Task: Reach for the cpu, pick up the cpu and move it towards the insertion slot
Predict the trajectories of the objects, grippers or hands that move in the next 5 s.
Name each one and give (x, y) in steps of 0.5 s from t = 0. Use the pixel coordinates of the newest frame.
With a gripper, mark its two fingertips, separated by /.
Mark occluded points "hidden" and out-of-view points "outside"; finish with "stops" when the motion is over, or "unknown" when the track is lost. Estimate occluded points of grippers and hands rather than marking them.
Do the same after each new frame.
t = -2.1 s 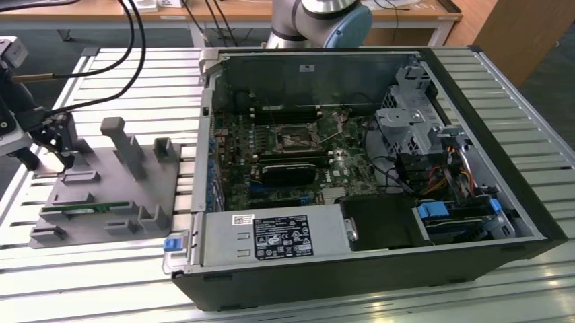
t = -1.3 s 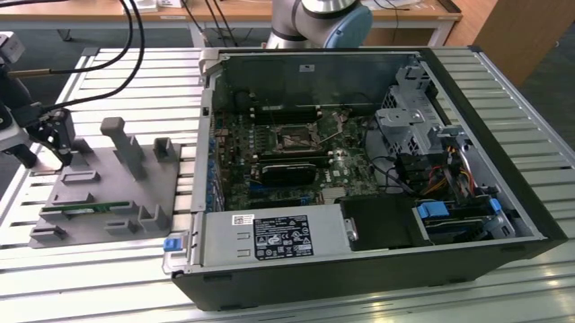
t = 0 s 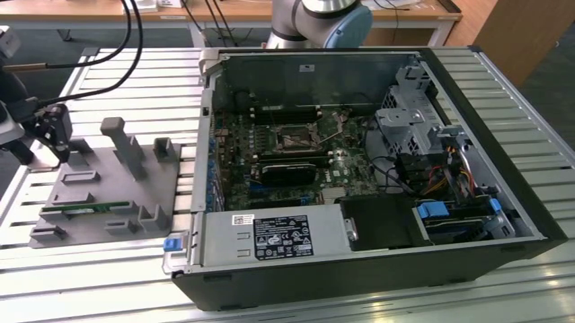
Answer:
silver square CPU: (43, 157) (41, 156) (41, 155) (40, 154) (39, 153) (37, 151) (35, 150) (32, 147) (29, 144) (27, 141) (24, 139)
gripper: (67, 156)/(35, 158) (65, 155)/(34, 157) (65, 154)/(33, 156) (64, 153)/(33, 155) (63, 152)/(32, 154) (61, 150)/(29, 152) (60, 148)/(28, 150) (58, 146)/(25, 148) (55, 143)/(23, 145) (52, 139)/(18, 141) (49, 135)/(15, 138)

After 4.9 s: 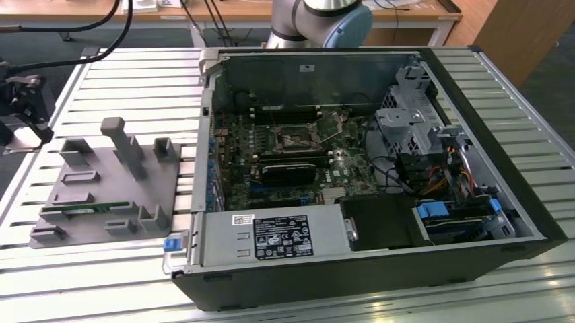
silver square CPU: (24, 139) (21, 137) (19, 134) (16, 132) (14, 130) (12, 128) (9, 127) (8, 125) (7, 124) (5, 122) (4, 120)
gripper: (50, 136)/(16, 138) (48, 134)/(14, 136) (45, 131)/(11, 133) (44, 129)/(9, 131) (42, 127)/(6, 129) (40, 125)/(5, 127) (39, 123)/(3, 125) (37, 121)/(1, 123) (36, 120)/outside stops

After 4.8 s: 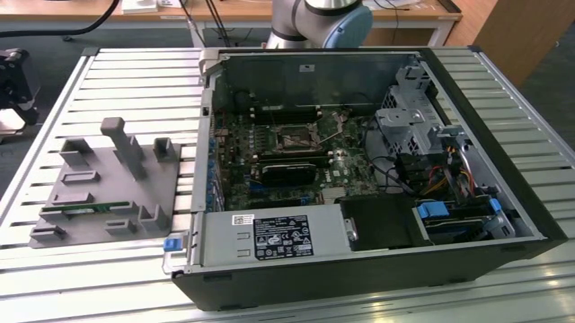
silver square CPU: (4, 121) (3, 119) (1, 115) (1, 111) hidden hidden hidden hidden hidden (0, 73) (4, 72)
gripper: (34, 118)/outside (32, 116)/outside (30, 114)/outside (28, 111)/outside (23, 106)/outside (16, 97)/outside (7, 86)/outside outside outside (8, 68)/outside (23, 67)/outside

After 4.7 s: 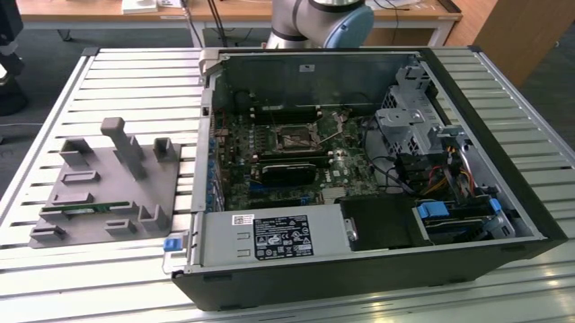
silver square CPU: (0, 73) (7, 72) (13, 71) (20, 71) (27, 70) (39, 69) (53, 69) (64, 69) (73, 68) (81, 68) (88, 68)
gripper: (15, 68)/outside (27, 67)/outside (37, 67)/outside (48, 67)/(6, 68) (58, 66)/(17, 67) (70, 66)/(29, 67) (81, 65)/(40, 66) (93, 65)/(53, 66) (102, 65)/(62, 66) (109, 64)/(69, 66) (114, 64)/(75, 65)

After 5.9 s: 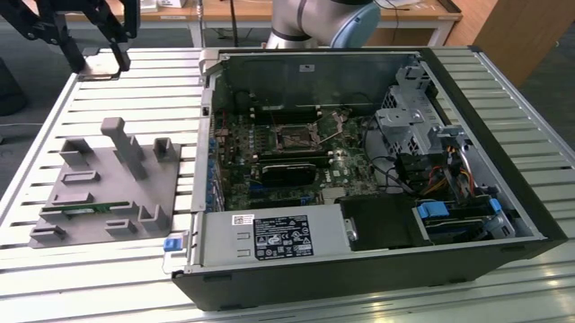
silver square CPU: (100, 66) (112, 66) (123, 66) (133, 66) (145, 66) (153, 66) (163, 65) (174, 65) (188, 64) (204, 64) (221, 64)
gripper: (127, 64)/(88, 65) (136, 63)/(98, 65) (149, 63)/(110, 64) (160, 63)/(122, 64) (170, 62)/(132, 63) (178, 62)/(141, 63) (187, 62)/(150, 63) (198, 61)/(161, 62) (211, 61)/(175, 62) (226, 61)/(190, 62) (240, 61)/(205, 62)

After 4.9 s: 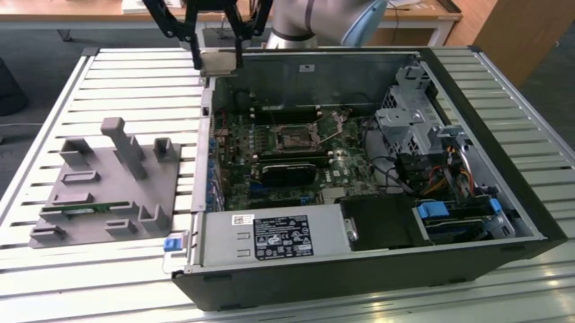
silver square CPU: (218, 64) (233, 63) (248, 63) (262, 62) (277, 60) (284, 56) (286, 49) (287, 42) (288, 39) (290, 37) (295, 35)
gripper: (237, 61)/(202, 62) (251, 60)/(217, 61) (267, 60)/(233, 61) (282, 59)/(249, 60) (297, 59)/(264, 60) (302, 54)/(270, 55) (303, 48)/(272, 48) (303, 41)/(273, 42) (302, 36)/(273, 37) (305, 34)/(277, 34) (310, 33)/(282, 33)

